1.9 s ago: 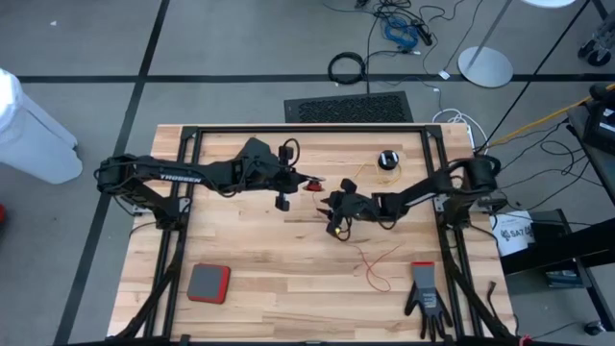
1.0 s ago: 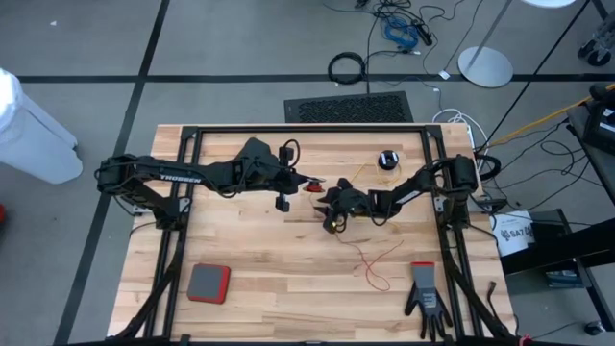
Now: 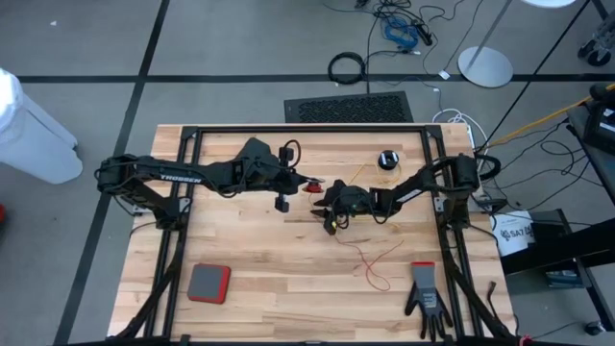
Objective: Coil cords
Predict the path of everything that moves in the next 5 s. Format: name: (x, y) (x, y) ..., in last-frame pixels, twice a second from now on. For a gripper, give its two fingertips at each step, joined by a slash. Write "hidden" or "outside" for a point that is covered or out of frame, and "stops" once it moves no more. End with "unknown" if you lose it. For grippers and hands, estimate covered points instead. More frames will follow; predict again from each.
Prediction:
spool of red wire: (314, 186) (314, 187) (312, 188) (305, 185) (312, 177) (325, 165) (332, 162) (337, 165) (335, 166) (330, 168) (316, 189)
thin red wire: (363, 256) (363, 255) (362, 253) (358, 245) (354, 241) (349, 237) (347, 234) (348, 233) (344, 226) (338, 222) (333, 227)
robot's left gripper: (308, 178)/(308, 179) (308, 179)/(308, 179) (308, 180)/(308, 181) (299, 178)/(299, 178) (303, 171)/(303, 171) (319, 157)/(320, 158) (328, 163)/(328, 164) (330, 164)/(330, 164) (333, 167)/(333, 167) (323, 166)/(323, 166) (311, 182)/(311, 182)
robot's right gripper: (312, 210)/(314, 204) (311, 207)/(313, 201) (314, 204)/(314, 204) (322, 191)/(322, 191) (320, 189)/(320, 189) (318, 180)/(318, 180) (318, 176)/(318, 176) (322, 176)/(322, 176) (326, 179)/(326, 179) (324, 185)/(325, 184) (318, 199)/(319, 197)

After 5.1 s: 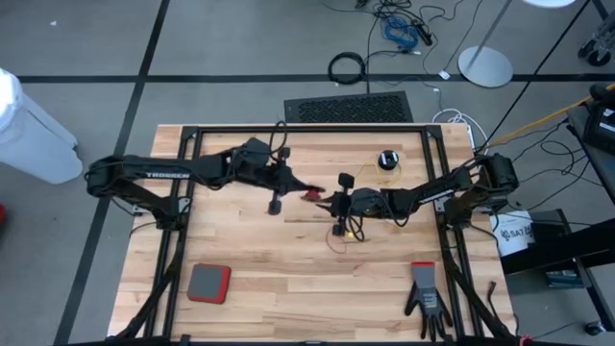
spool of red wire: (313, 194) (298, 207) (297, 209) (291, 212) (289, 213) (294, 209) (298, 207) (299, 203) (304, 194) (322, 179) (335, 167)
thin red wire: (332, 228) (328, 228) (321, 224) (321, 221) (320, 214) (321, 211) (323, 211) (324, 211) (326, 206) (331, 198) (333, 191)
robot's left gripper: (308, 187)/(308, 188) (294, 199)/(294, 199) (293, 200)/(293, 201) (288, 203)/(288, 204) (285, 206)/(285, 206) (290, 201)/(290, 201) (298, 191)/(298, 191) (290, 201)/(290, 201) (296, 187)/(296, 188) (319, 171)/(319, 171) (327, 162)/(327, 163)
robot's right gripper: (317, 203)/(318, 201) (316, 218)/(316, 216) (321, 220)/(321, 219) (322, 223)/(322, 222) (322, 222)/(322, 222) (318, 216)/(318, 216) (324, 217)/(324, 217) (329, 208)/(329, 208) (325, 205)/(325, 205) (322, 187)/(322, 187) (323, 178)/(323, 178)

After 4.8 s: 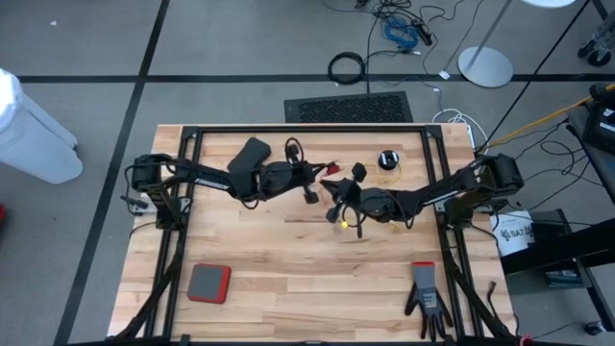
spool of red wire: (332, 168) (339, 164) (339, 163) (332, 172) (328, 182) (326, 186) (326, 186) (326, 187) (326, 187) (322, 197) (309, 209)
thin red wire: (333, 192) (333, 188) (330, 190) (325, 193) (318, 202) (315, 209) (314, 212) (315, 214) (315, 215) (319, 221) (325, 225)
robot's left gripper: (325, 165)/(325, 165) (331, 163)/(331, 164) (332, 162)/(332, 162) (327, 170)/(327, 170) (323, 179)/(323, 179) (322, 182)/(322, 182) (322, 182)/(322, 182) (322, 183)/(322, 183) (322, 183)/(321, 184) (319, 190)/(319, 190) (305, 205)/(305, 205)
robot's right gripper: (321, 181)/(321, 181) (326, 175)/(326, 175) (324, 182)/(324, 181) (323, 187)/(324, 186) (321, 192)/(321, 191) (326, 203)/(327, 199) (324, 210)/(325, 205) (319, 210)/(320, 204) (316, 208)/(316, 204) (319, 203)/(319, 203) (329, 202)/(329, 202)

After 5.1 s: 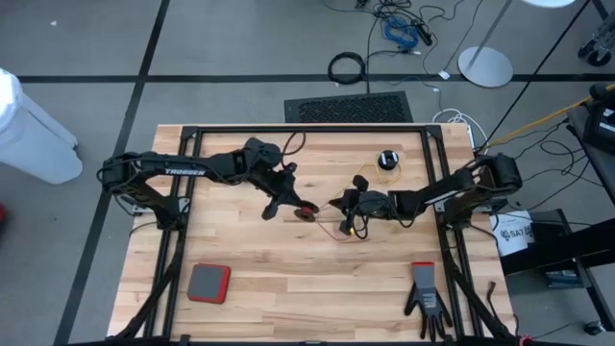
spool of red wire: (307, 211) (305, 206) (304, 203) (313, 188) (324, 175) (334, 167) (341, 163) (345, 163) (339, 172) (331, 181) (321, 191)
thin red wire: (327, 225) (328, 223) (329, 221) (329, 214) (327, 205) (328, 197) (330, 193) (331, 191) (330, 193) (332, 196) (331, 200)
robot's left gripper: (303, 206)/(303, 206) (301, 194)/(301, 195) (297, 199)/(297, 199) (306, 182)/(306, 182) (317, 168)/(317, 168) (329, 166)/(329, 166) (335, 162)/(335, 163) (340, 161)/(340, 161) (335, 172)/(335, 172) (326, 176)/(326, 177) (321, 188)/(321, 189)
robot's right gripper: (330, 202)/(330, 202) (335, 205)/(335, 205) (338, 200)/(338, 200) (336, 198)/(336, 198) (332, 190)/(332, 190) (328, 183)/(328, 183) (331, 176)/(331, 176) (337, 172)/(337, 172) (337, 178)/(337, 178) (333, 180)/(334, 179) (332, 184)/(333, 183)

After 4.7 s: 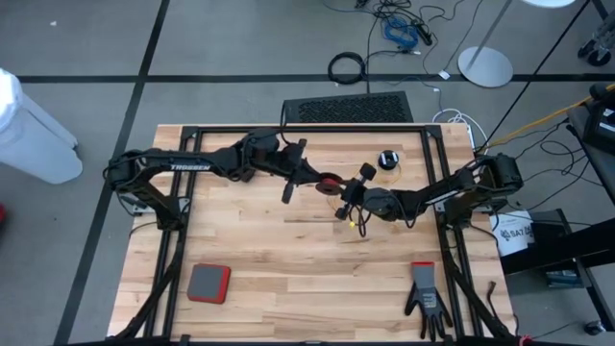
spool of red wire: (330, 184) (315, 196) (300, 209) (292, 211) (297, 203) (313, 188) (326, 175) (334, 169) (340, 168) (340, 176) (339, 185)
thin red wire: (333, 196) (329, 202) (325, 208) (319, 214) (319, 211) (323, 202) (326, 193) (328, 188) (331, 187) (335, 190) (337, 195)
robot's left gripper: (325, 180)/(325, 180) (313, 192)/(313, 192) (296, 201)/(296, 202) (286, 205)/(285, 205) (287, 203)/(287, 203) (300, 188)/(300, 188) (320, 167)/(320, 167) (329, 161)/(329, 161) (333, 165)/(333, 166) (340, 165)/(340, 166) (334, 184)/(334, 185)
robot's right gripper: (333, 181)/(333, 179) (330, 189)/(331, 188) (325, 204)/(326, 202) (325, 215)/(325, 213) (324, 216)/(324, 216) (323, 212)/(323, 212) (318, 191)/(318, 191) (324, 184)/(324, 184) (329, 190)/(329, 190) (338, 183)/(338, 183) (340, 189)/(340, 189)

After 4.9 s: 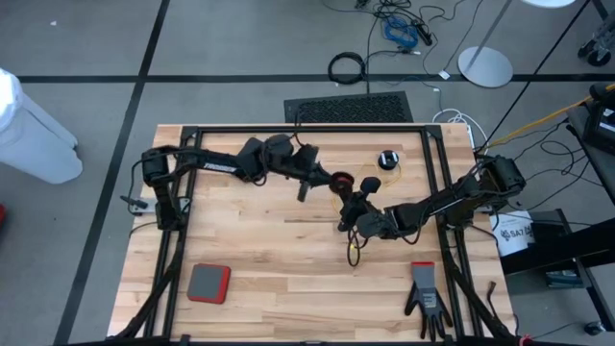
spool of red wire: (341, 183) (328, 194) (315, 206) (317, 199) (324, 186) (330, 175) (337, 172) (344, 168) (348, 169) (349, 171) (350, 174)
thin red wire: (338, 193) (334, 200) (330, 207) (330, 204) (330, 197) (330, 192) (333, 190) (337, 188) (340, 186) stops
robot's left gripper: (337, 181)/(337, 181) (320, 197)/(320, 197) (310, 204)/(310, 204) (309, 198)/(309, 198) (313, 186)/(313, 186) (323, 171)/(323, 171) (329, 166)/(329, 166) (335, 164)/(335, 164) (342, 170)/(342, 170) (343, 170)/(343, 170) (346, 177)/(346, 177)
robot's right gripper: (339, 189)/(339, 189) (340, 192)/(340, 192) (338, 200)/(338, 200) (333, 215)/(333, 215) (331, 209)/(331, 209) (328, 195)/(328, 195) stops

